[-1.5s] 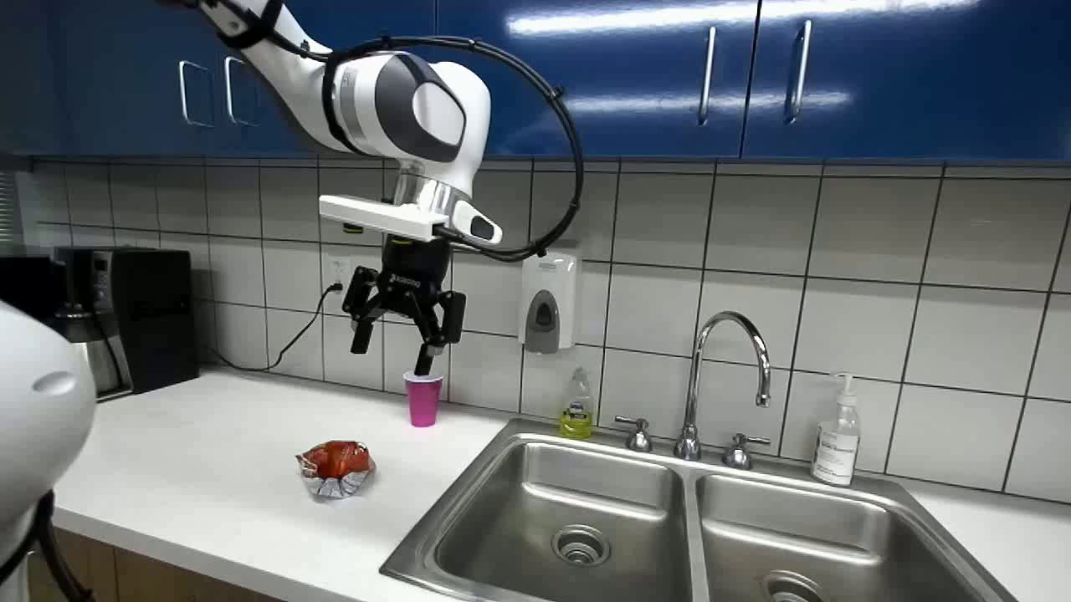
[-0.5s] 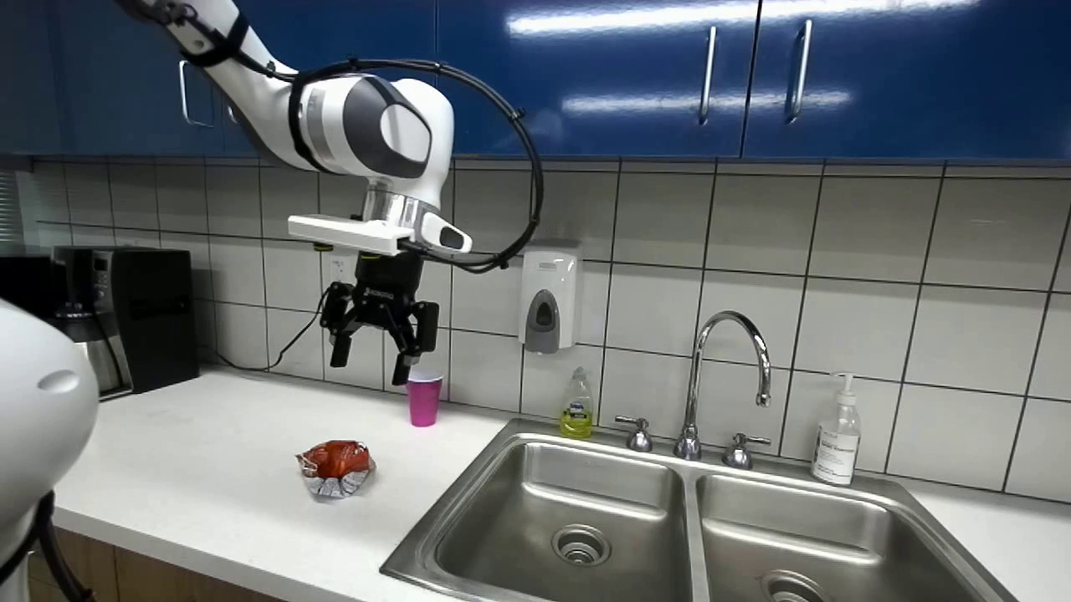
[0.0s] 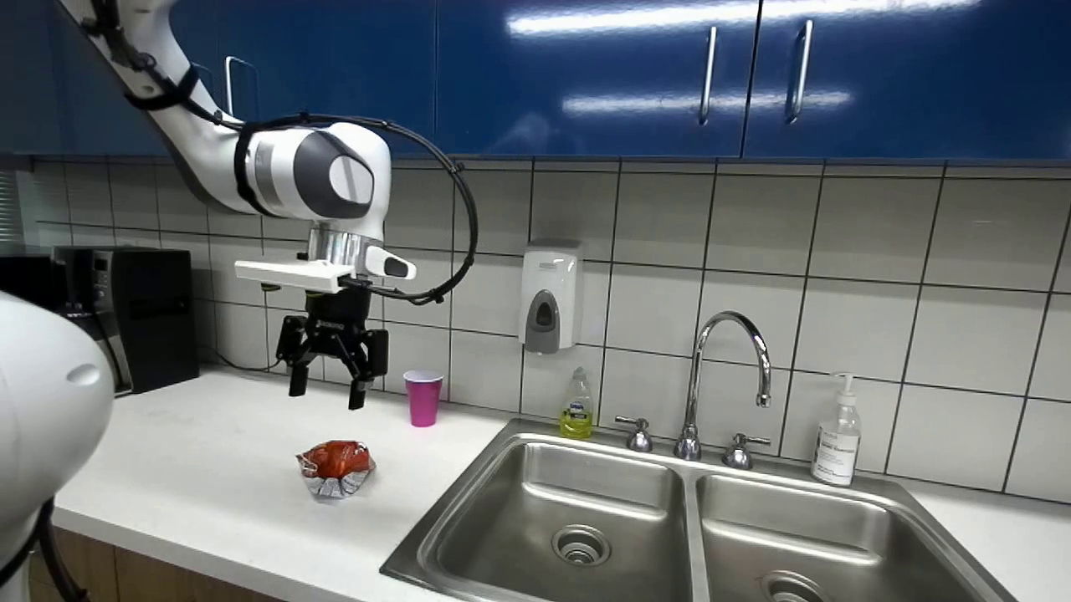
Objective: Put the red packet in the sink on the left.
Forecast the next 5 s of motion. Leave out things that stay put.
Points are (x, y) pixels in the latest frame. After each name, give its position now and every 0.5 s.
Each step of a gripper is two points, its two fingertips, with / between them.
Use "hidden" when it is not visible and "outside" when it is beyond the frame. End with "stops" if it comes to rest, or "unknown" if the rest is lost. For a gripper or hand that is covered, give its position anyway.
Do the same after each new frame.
gripper: (357, 408)/(299, 397) (349, 431)/(294, 420) (336, 431)/(285, 420) (335, 434)/(290, 422) (339, 437)/(298, 424) (338, 439)/(297, 427) (351, 440)/(314, 428) (353, 444)/(321, 434) (355, 448)/(327, 436) stops

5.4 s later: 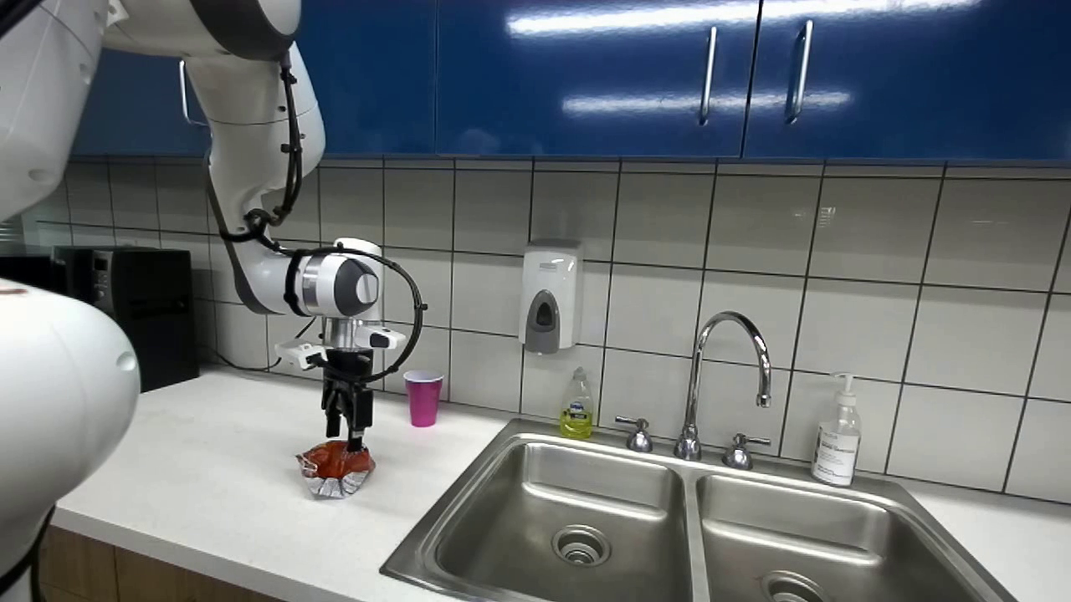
red snack packet: (336, 468) (336, 468) (336, 468) (336, 468) (336, 468) (335, 470) (337, 466) (340, 459) (343, 449) (359, 445) (390, 446)
gripper: (355, 450)/(332, 437) (356, 451)/(333, 437) (360, 449)/(342, 435) (348, 458)/(333, 443) (344, 461)/(332, 446) (342, 464)/(337, 457) (343, 459)/(342, 458) (345, 453)/(344, 453) (348, 438)/(348, 437) (365, 437)/(365, 437) (398, 430)/(397, 430)

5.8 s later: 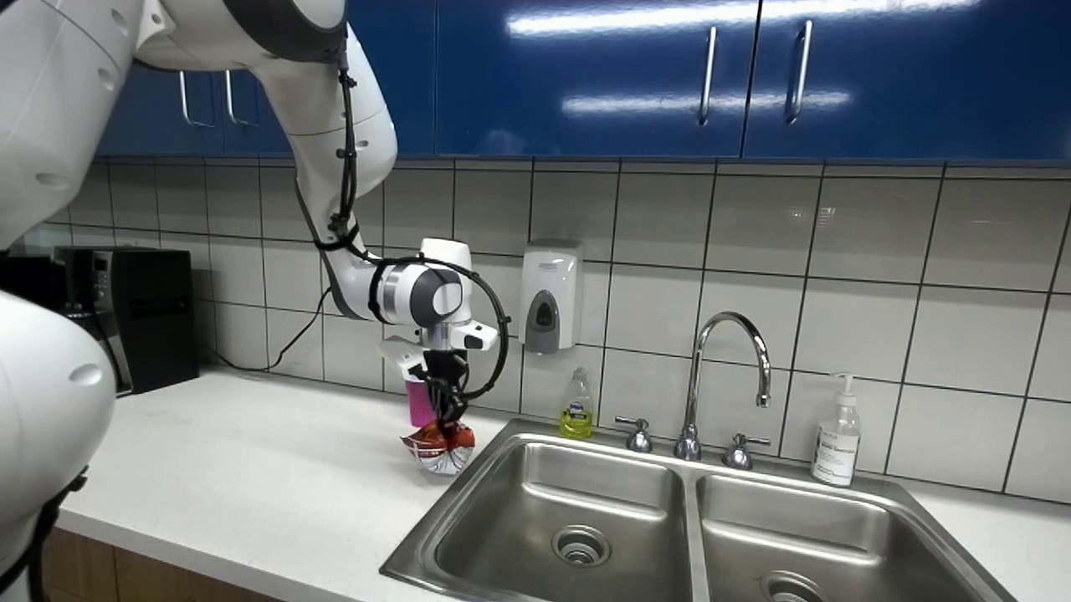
red snack packet: (440, 448) (473, 459) (505, 470) (525, 501) (530, 528) (530, 555) (528, 567) stops
gripper: (445, 437)/(445, 437) (482, 442)/(482, 442) (510, 460)/(510, 460) (530, 488)/(530, 487) (531, 518)/(531, 518) (533, 542)/(532, 541) (530, 562)/(530, 561) (533, 570)/(527, 556) (536, 569)/(523, 534) (543, 545)/(527, 510) (534, 532)/(514, 501)

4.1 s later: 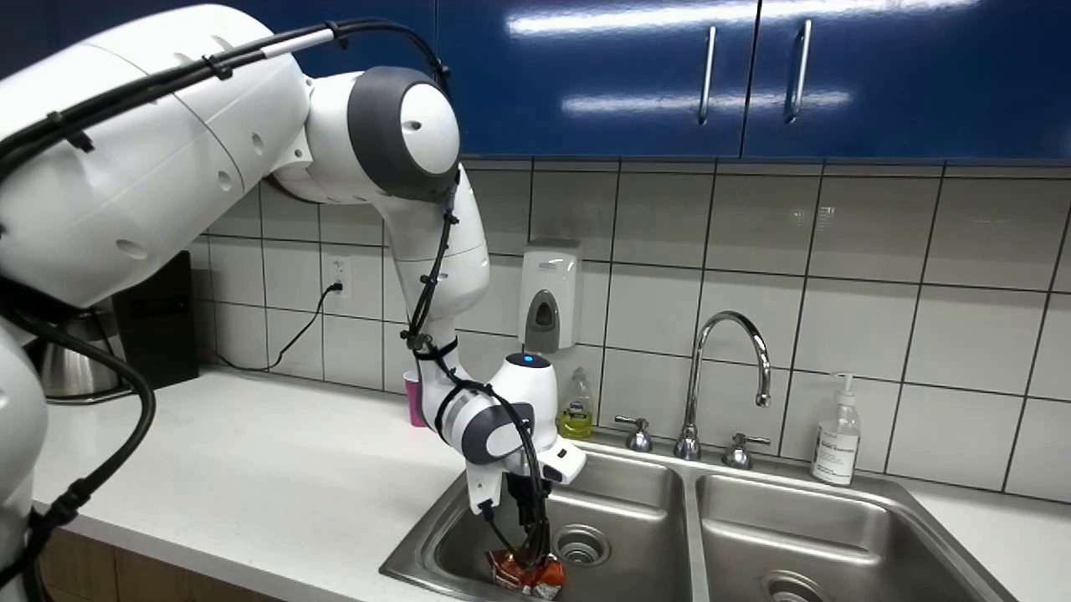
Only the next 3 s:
gripper: (538, 564)/(523, 527) (544, 540)/(528, 505) (524, 527)/(503, 498) (508, 512)/(476, 491) (491, 490)/(452, 475) (458, 476)/(415, 463) (409, 480)/(361, 470)

